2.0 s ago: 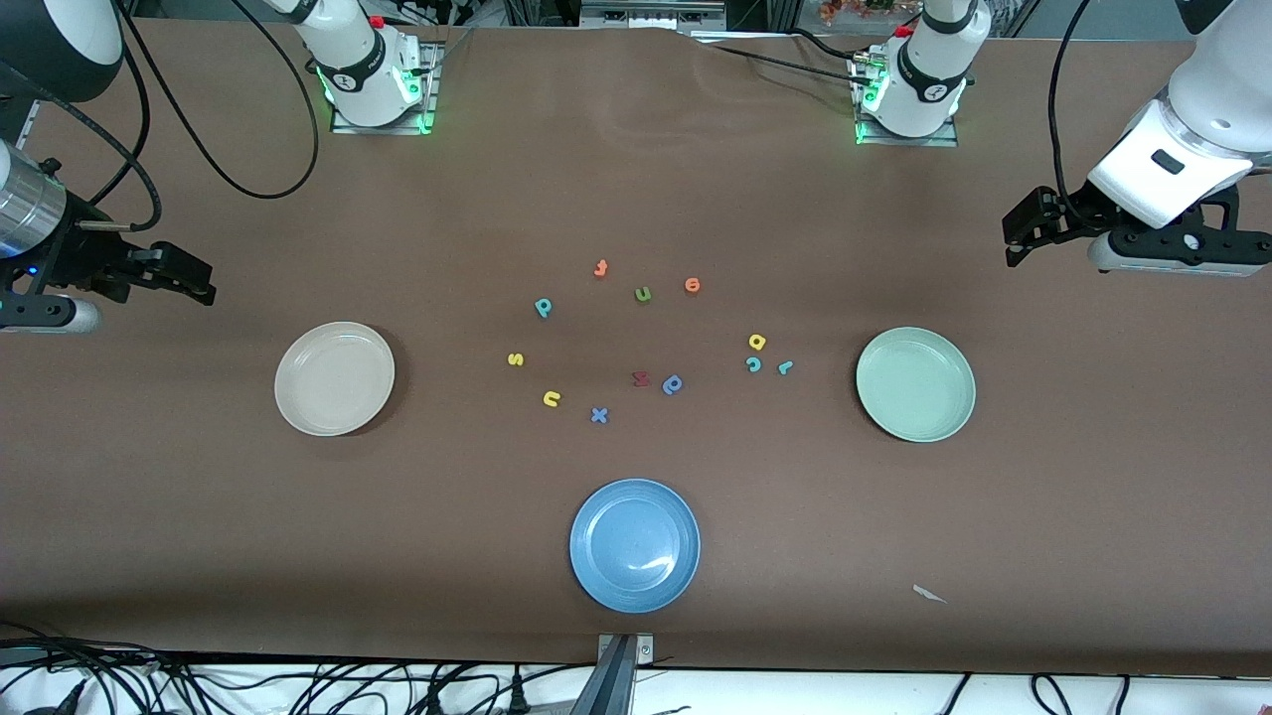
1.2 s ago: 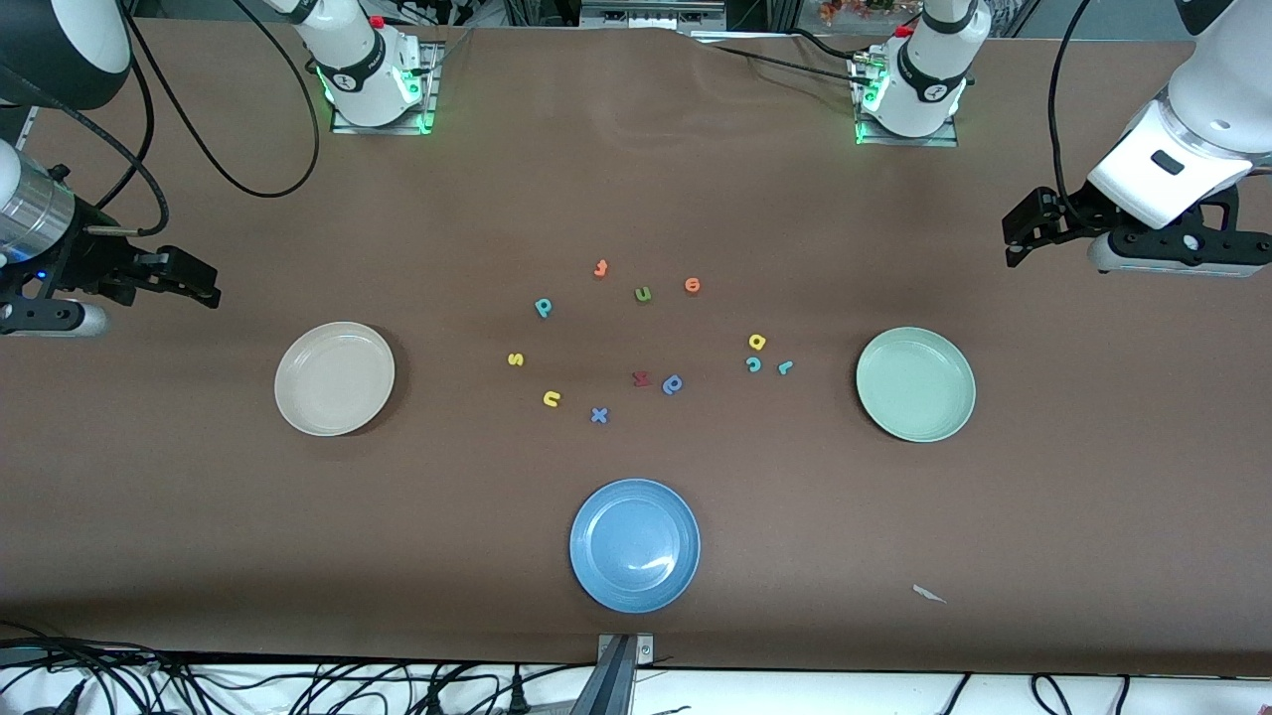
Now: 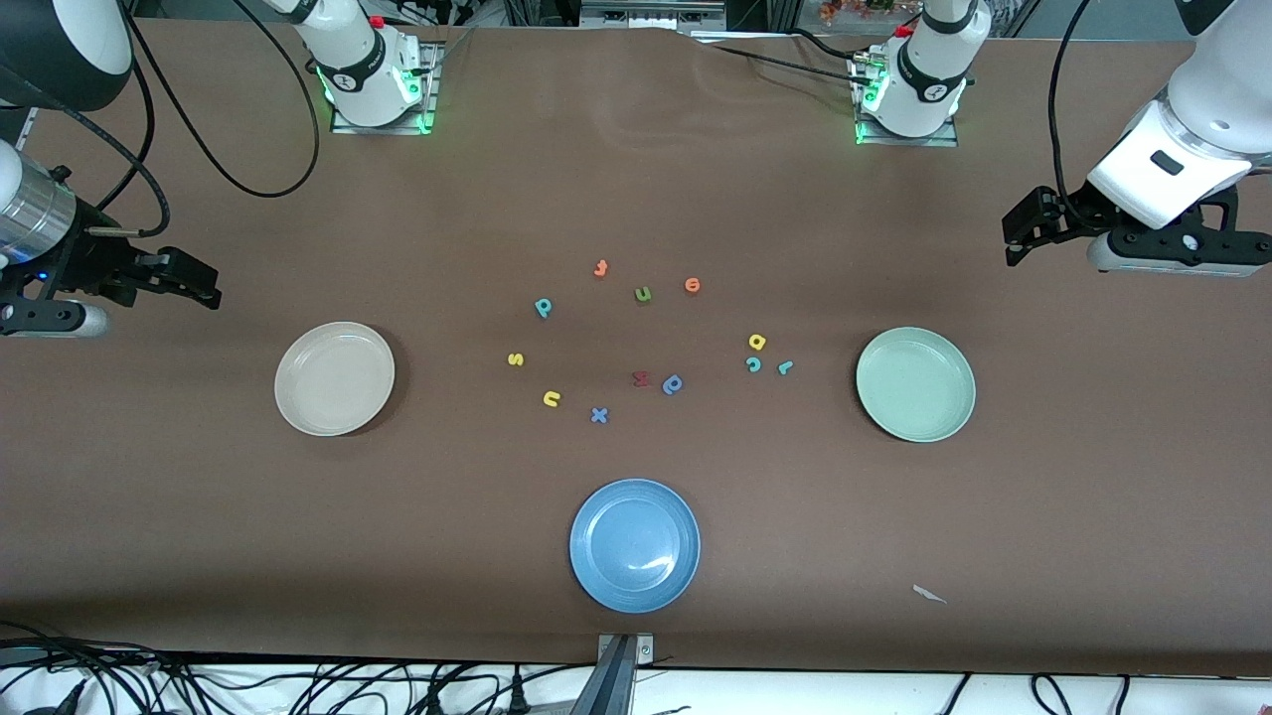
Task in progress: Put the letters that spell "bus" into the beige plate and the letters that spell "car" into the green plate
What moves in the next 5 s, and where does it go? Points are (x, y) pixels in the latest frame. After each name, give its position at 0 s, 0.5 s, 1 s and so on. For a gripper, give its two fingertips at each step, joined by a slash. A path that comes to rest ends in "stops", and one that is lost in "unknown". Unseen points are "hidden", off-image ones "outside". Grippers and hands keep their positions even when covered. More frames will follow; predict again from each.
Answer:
robot's right gripper: (139, 300)/(215, 302) (139, 300)/(215, 302) (138, 301)/(215, 303) (140, 301)/(216, 304) (141, 302)/(217, 304) (141, 303)/(217, 305) (142, 303)/(218, 305) (148, 307)/(223, 309) (178, 313)/(252, 312) (277, 302)/(345, 308) (414, 271)/(474, 281)

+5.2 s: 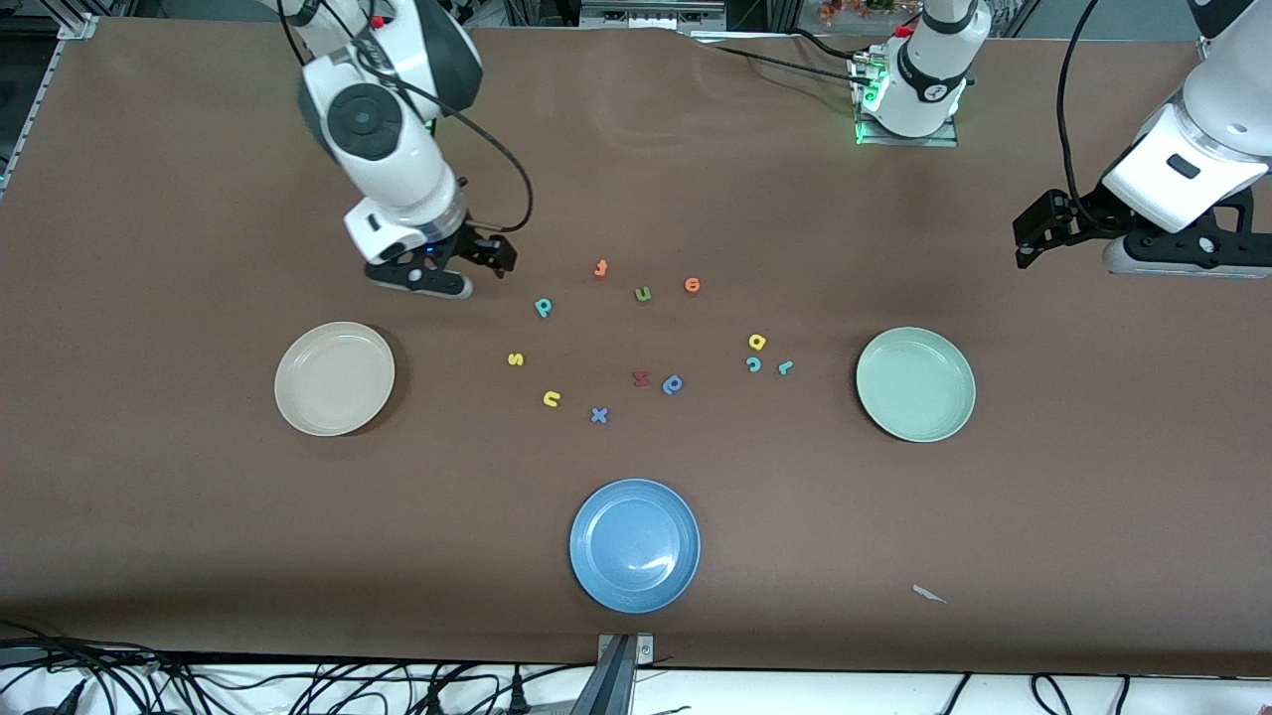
robot's left gripper: (1021, 261)/(1103, 265) (989, 276)/(1068, 282) (890, 307)/(955, 320) (821, 366)/(877, 379) (795, 373)/(837, 384) (787, 361)/(820, 382) (776, 357)/(801, 379) (775, 356)/(796, 375) (782, 363)/(788, 369) (824, 363)/(831, 369) (899, 378)/(907, 383)
robot's right gripper: (442, 262)/(499, 273) (493, 268)/(545, 278) (511, 281)/(559, 288) (515, 295)/(561, 299) (521, 303)/(560, 305) (526, 306)/(558, 308) (530, 310)/(556, 311) (535, 311)/(551, 312) (535, 311)/(551, 312) (508, 336)/(525, 336) (408, 373)/(426, 370)

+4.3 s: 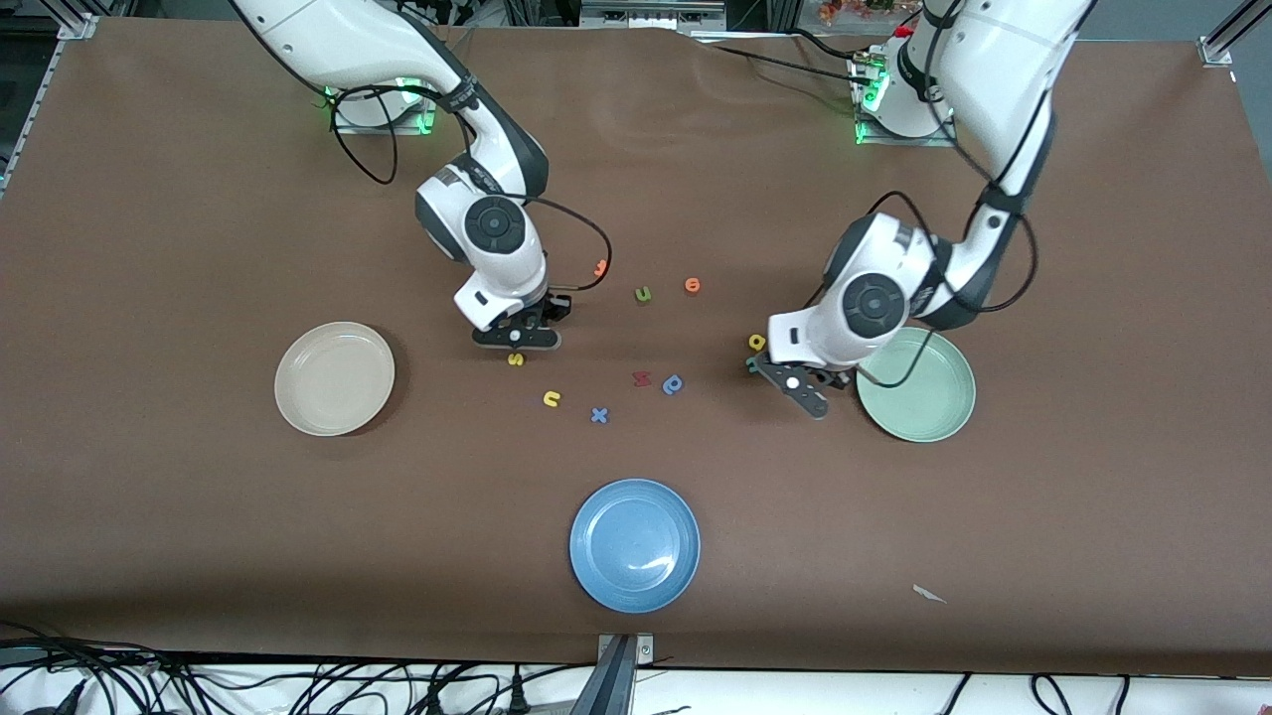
robot's left gripper: (798, 362)/(805, 368) (893, 375)/(901, 380) (886, 371)/(914, 390) (829, 331)/(881, 354) (753, 311)/(796, 334) (748, 327)/(779, 345) (742, 332)/(771, 349) (753, 340)/(765, 348) (815, 346)/(830, 352) (894, 358)/(909, 365) (890, 358)/(925, 373)
robot's right gripper: (525, 323)/(542, 324) (439, 363)/(457, 361) (355, 388)/(373, 382) (330, 391)/(366, 383) (391, 375)/(443, 376) (462, 361)/(511, 372) (488, 356)/(534, 366) (497, 358)/(529, 364) (504, 359)/(526, 364) (508, 360)/(524, 363) (499, 361)/(513, 364)

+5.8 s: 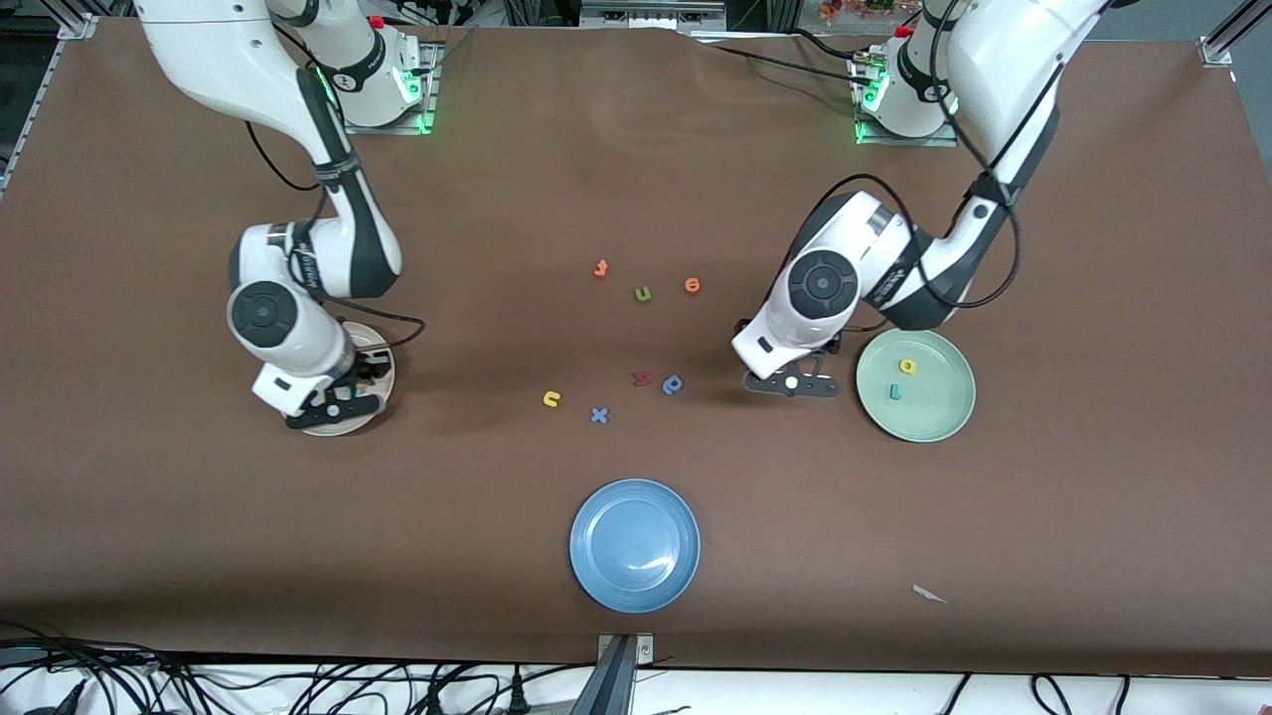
robot's left gripper: (752, 341)/(807, 347) (734, 355)/(766, 357) (731, 357)/(762, 359) (742, 358)/(756, 360) (772, 360)/(787, 361) (871, 368)/(886, 369) (942, 382)/(956, 386) (923, 381)/(957, 392) (929, 355)/(987, 375) (976, 289)/(1048, 309) (992, 254)/(1072, 273)
robot's right gripper: (352, 384)/(368, 381) (346, 380)/(383, 371) (423, 376)/(476, 370) (495, 375)/(547, 383) (516, 386)/(564, 400) (525, 390)/(563, 401) (535, 393)/(557, 400) (538, 395)/(553, 400) (527, 398)/(542, 401) (419, 394)/(435, 393) (348, 384)/(364, 380)

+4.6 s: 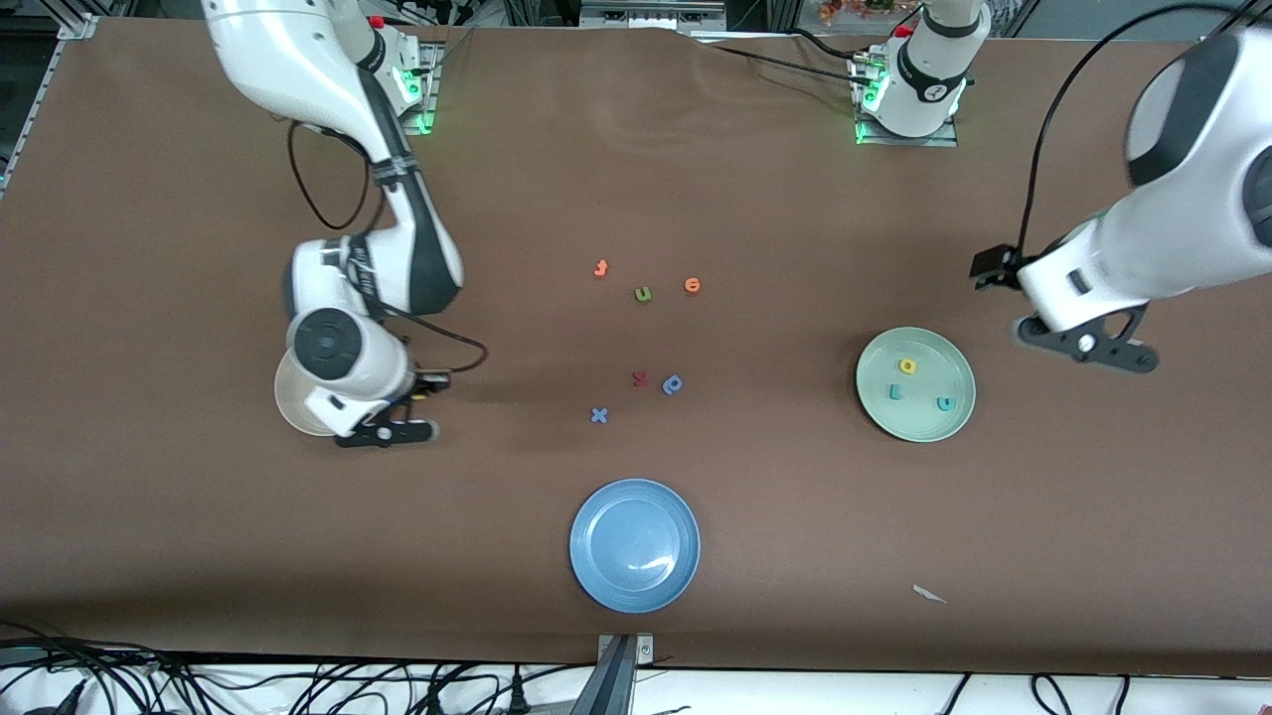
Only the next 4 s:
robot's left gripper: (981, 282)/(1054, 302) (994, 255)/(1074, 272) (995, 253)/(1071, 266) (1010, 253)/(1088, 264) stops
robot's right gripper: (407, 391)/(424, 390) (348, 383)/(364, 380) (343, 370)/(392, 361) (356, 361)/(412, 359) (268, 325)/(332, 323) (167, 240)/(243, 240) (92, 179)/(176, 183) (110, 222)/(191, 225) (115, 252)/(195, 254)

